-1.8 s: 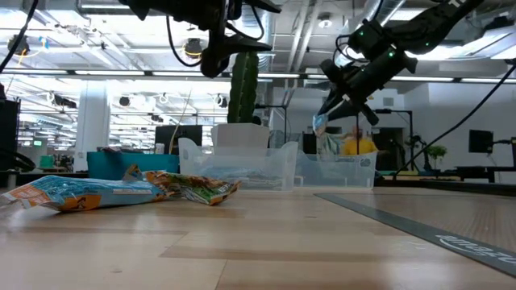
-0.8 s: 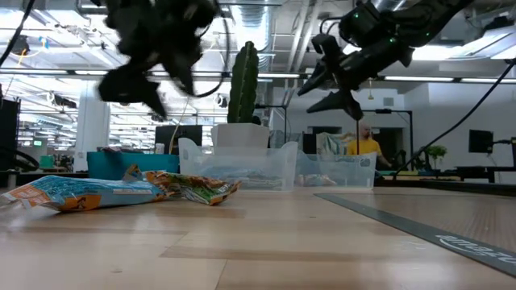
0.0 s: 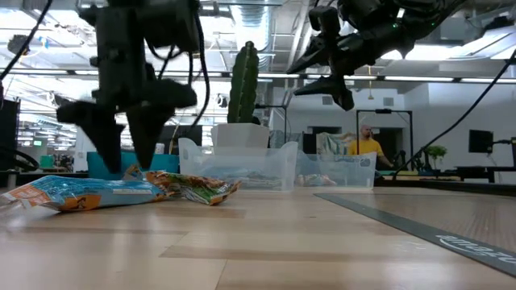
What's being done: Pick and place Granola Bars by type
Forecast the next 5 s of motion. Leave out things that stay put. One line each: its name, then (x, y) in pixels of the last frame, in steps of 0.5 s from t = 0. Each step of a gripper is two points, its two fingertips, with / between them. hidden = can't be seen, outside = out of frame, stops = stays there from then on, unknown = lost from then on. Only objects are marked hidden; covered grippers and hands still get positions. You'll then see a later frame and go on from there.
green and orange granola bar: (137, 179) (137, 180) (135, 182) (155, 149) (205, 67) (252, 17) (268, 16) (275, 12) (277, 9) (280, 18) (289, 38)
robot's left gripper: (116, 172)/(141, 169) (112, 195)/(137, 195) (127, 194)/(134, 194) (113, 190)/(117, 191) (197, 94)/(201, 91) (259, 24)/(261, 18) (273, 26)/(274, 21) outside (284, 9)/(285, 4) (279, 32)/(282, 18) (276, 43)/(284, 14)
robot's right gripper: (290, 74)/(296, 91) (290, 73)/(296, 90) (290, 74)/(295, 89) (287, 64)/(291, 80) (283, 55)/(287, 71) (278, 33)/(279, 50) (277, 10)/(276, 30) (277, 7)/(276, 27) (276, 15)/(276, 19) (277, 24)/(277, 24) (282, 42)/(282, 42)

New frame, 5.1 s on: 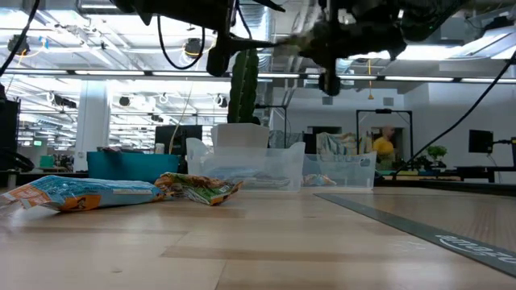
green and orange granola bar: (293, 44) (319, 97) (331, 134) (331, 151) (331, 168) (331, 175) stops
blue and orange granola bar: (84, 193) (84, 193) (84, 193) (84, 193) (84, 193) (84, 193) (84, 193) (83, 193) (77, 188) (98, 164) (188, 94)
robot's left gripper: (276, 42)/(284, 13) (273, 49)/(281, 19) (274, 47)/(281, 15) (273, 46)/(281, 14) (230, 83)/(248, 51) (126, 122)/(157, 101) (94, 178)/(128, 165) (84, 209)/(118, 202) (96, 201)/(108, 199) (118, 173)/(123, 172) (198, 85)/(202, 82)
robot's right gripper: (287, 51)/(287, 51) (316, 108)/(316, 108) (330, 125)/(330, 125) (326, 121)/(332, 127) (316, 112)/(324, 123) (302, 94)/(308, 107) (294, 77)/(298, 90) (293, 71)/(296, 85) (293, 71)/(296, 85) (292, 64)/(295, 79) (289, 55)/(292, 70)

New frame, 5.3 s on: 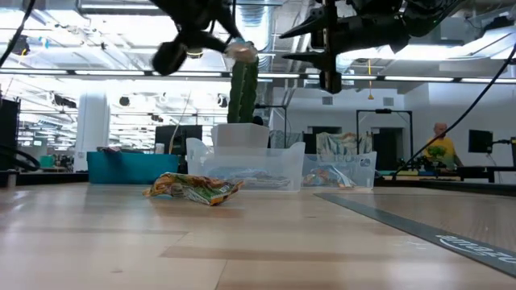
blue and orange granola bar: (241, 52) (276, 27) (280, 21) (281, 20) (282, 20) (284, 19) (286, 17) (302, 28) (331, 88) (344, 114) (343, 123)
robot's left gripper: (246, 60)/(249, 56) (277, 31)/(279, 27) (281, 27)/(282, 22) (280, 29)/(282, 25) (285, 16)/(286, 12) (285, 15)/(286, 11) (280, 29)/(284, 16) (280, 31)/(289, 3) (274, 42)/(285, 14) stops
robot's right gripper: (283, 39)/(285, 55) (281, 28)/(281, 44) (280, 20)/(280, 36) (278, 15)/(278, 31) (279, 12)/(279, 28) (279, 13)/(279, 22) (279, 14)/(279, 15) (287, 26)/(287, 27) (316, 86)/(316, 86) (339, 106)/(339, 106) (340, 108)/(341, 109)

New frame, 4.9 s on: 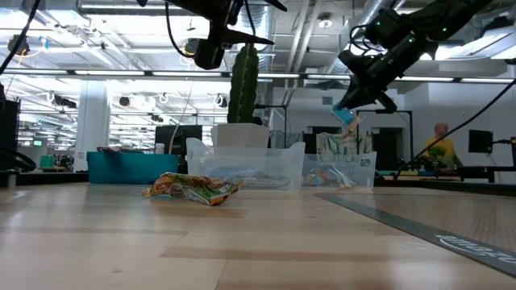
blue and orange granola bar: (346, 117) (332, 150) (332, 167) stops
green and orange granola bar: (194, 188) (194, 188) (194, 188) (194, 188) (194, 188) (194, 188) (193, 189) (193, 186) (234, 152) (267, 120) (301, 88)
robot's left gripper: (274, 41)/(285, 13) (274, 41)/(285, 13) (274, 41)/(285, 12) (237, 63)/(245, 32) (195, 100)/(186, 88) (183, 148)/(169, 145) (181, 193)/(167, 199) (190, 185)/(187, 185) (227, 155)/(227, 154) (282, 103)/(283, 102) (321, 75)/(322, 75)
robot's right gripper: (340, 108)/(341, 109) (339, 107)/(344, 111) (335, 105)/(340, 110) (316, 73)/(319, 82) (323, 38)/(322, 51) (330, 18)/(328, 33) (328, 16)/(326, 31) (326, 19)/(324, 34) (335, 68)/(338, 80) (348, 98)/(352, 110) (350, 63)/(350, 76)

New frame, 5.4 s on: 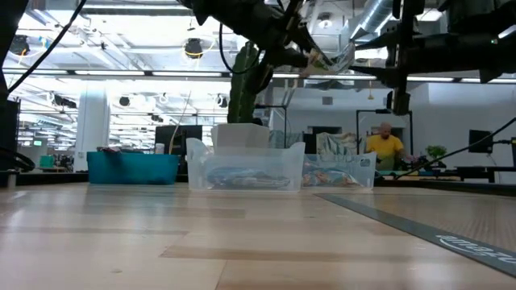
green and orange granola bar: (327, 63) (334, 50) (337, 41) (337, 40) (336, 40) (336, 40) (336, 43) (337, 71) (342, 98) (351, 115) (352, 142)
robot's left gripper: (327, 67)/(328, 66) (336, 51)/(337, 51) (339, 44)/(339, 43) (336, 41)/(337, 41) (339, 31)/(339, 31) (339, 33)/(339, 32) (336, 44)/(340, 34) (339, 42)/(347, 15) stops
robot's right gripper: (346, 54)/(346, 67) (344, 45)/(343, 65) (346, 29)/(343, 58) (348, 24)/(344, 54) (347, 28)/(344, 54) (332, 34)/(331, 46) (326, 38)/(325, 44) (326, 72)/(327, 76) (340, 105)/(342, 108) (341, 104)/(347, 115) (339, 101)/(349, 118)

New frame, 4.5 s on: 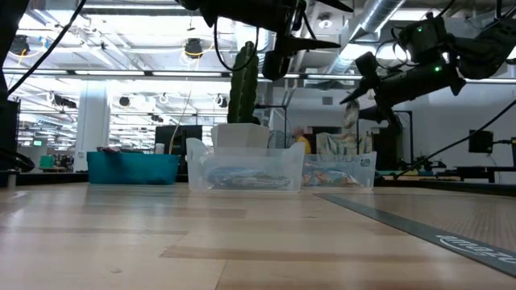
green and orange granola bar: (351, 115) (352, 142) (353, 165) (353, 165) (353, 165) (353, 165) (352, 165) (348, 166) (344, 167) stops
robot's left gripper: (341, 42)/(350, 13) (340, 43)/(350, 14) (341, 42)/(351, 12) (283, 27)/(294, 5) (257, 43)/(268, 20) (258, 43)/(268, 20) (258, 44)/(269, 20) (258, 43)/(269, 19) (258, 43)/(269, 19) stops
robot's right gripper: (341, 104)/(347, 115) (339, 101)/(349, 118) (330, 82)/(338, 100) (352, 49)/(352, 72) (365, 89)/(374, 112) (364, 136)/(374, 149) (358, 156)/(358, 157) (355, 167)/(355, 167) (340, 148)/(340, 148) (313, 111)/(313, 111) (336, 23)/(336, 23)

